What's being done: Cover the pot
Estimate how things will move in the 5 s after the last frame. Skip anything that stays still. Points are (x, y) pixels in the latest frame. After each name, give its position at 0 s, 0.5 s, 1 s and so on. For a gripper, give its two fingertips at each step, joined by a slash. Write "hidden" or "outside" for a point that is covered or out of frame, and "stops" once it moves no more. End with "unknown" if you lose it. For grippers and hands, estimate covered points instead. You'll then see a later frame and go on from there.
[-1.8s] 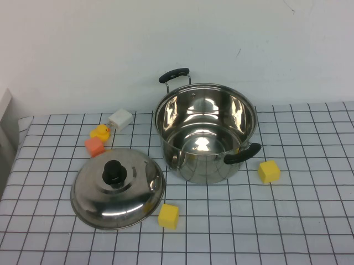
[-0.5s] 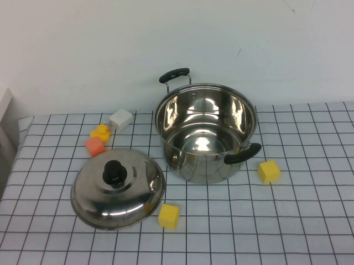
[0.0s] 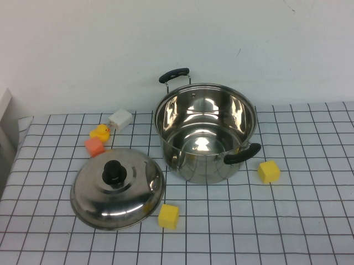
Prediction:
steel pot lid with black knob: (118, 188) (118, 188) (118, 188) (118, 188) (118, 188) (117, 188) (114, 181) (102, 154) (153, 81) (192, 105) (207, 116)
robot's left gripper: outside outside outside (47, 119)/(47, 119) (77, 143)/(100, 144) (97, 159)/(121, 160) (105, 164)/(119, 164) (89, 127)/(105, 126) (147, 49)/(165, 51) (197, 82)/(212, 84) (206, 88)/(221, 90)

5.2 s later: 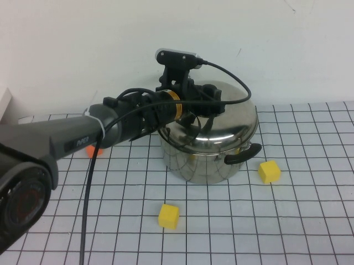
robot's left gripper: (205, 90)/(219, 92) (202, 92)/(216, 93) (201, 92)/(216, 93) (173, 37)/(194, 42) outside (101, 97)/(101, 97) (58, 136)/(58, 136) outside outside outside outside

